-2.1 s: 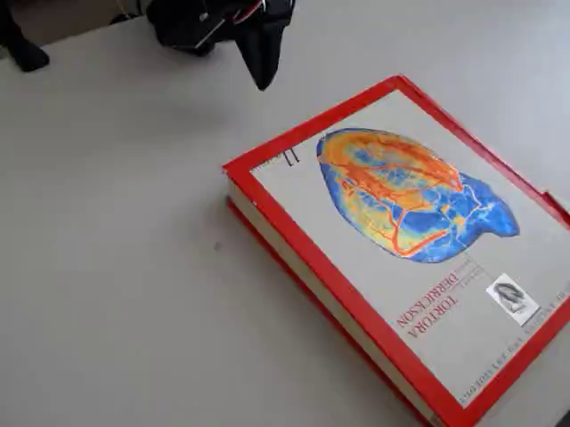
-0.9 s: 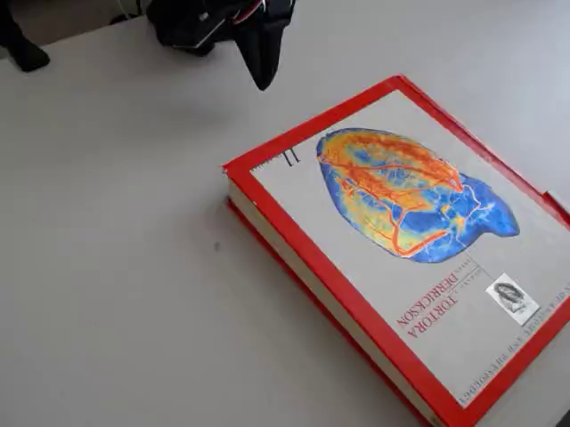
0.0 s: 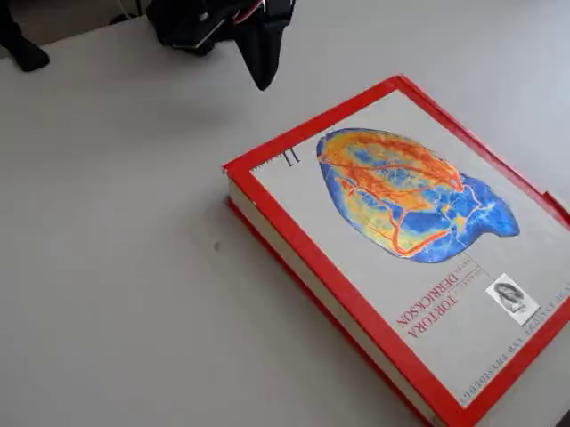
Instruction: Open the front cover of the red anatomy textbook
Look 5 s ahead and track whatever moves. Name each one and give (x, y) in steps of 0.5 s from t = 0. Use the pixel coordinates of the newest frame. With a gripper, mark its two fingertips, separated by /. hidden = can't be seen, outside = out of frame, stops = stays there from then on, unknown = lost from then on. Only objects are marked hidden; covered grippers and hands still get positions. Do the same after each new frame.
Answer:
red anatomy textbook: (406, 242) (406, 242) (406, 242) (406, 242) (406, 241) (405, 235) (407, 227) (415, 217) (423, 206) (428, 201) (430, 201)
black robot gripper: (260, 89)/(264, 89) (272, 93)/(277, 90) (270, 110)/(280, 110) (264, 130)/(280, 134) (263, 141)/(284, 149) (279, 113)/(304, 124) (289, 96)/(316, 109) outside outside outside outside

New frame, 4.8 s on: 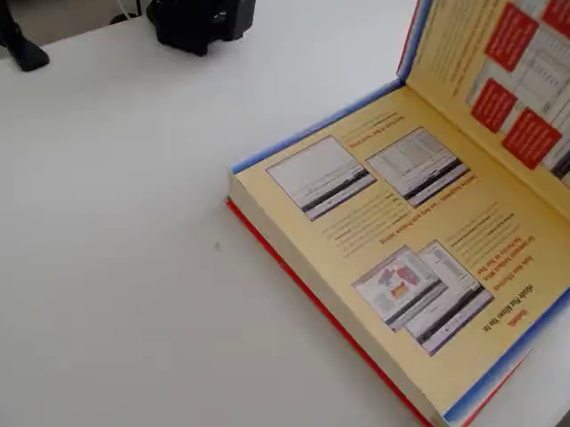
red anatomy textbook: (429, 201) (430, 202) (431, 202) (432, 203) (427, 204) (422, 205) stops

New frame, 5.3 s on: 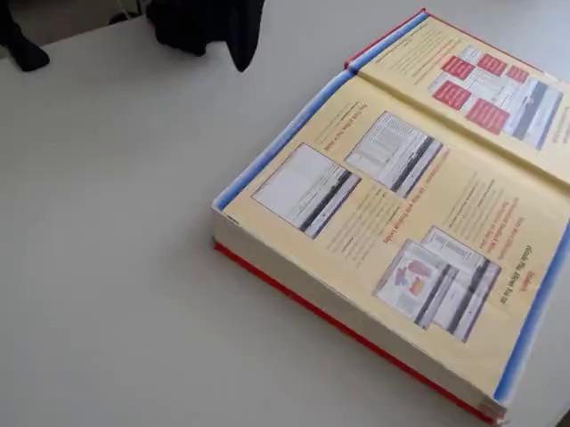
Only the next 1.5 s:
black robot gripper: (240, 71)/(243, 71) (239, 78)/(243, 78) (238, 85)/(242, 84) (238, 92)/(241, 91)

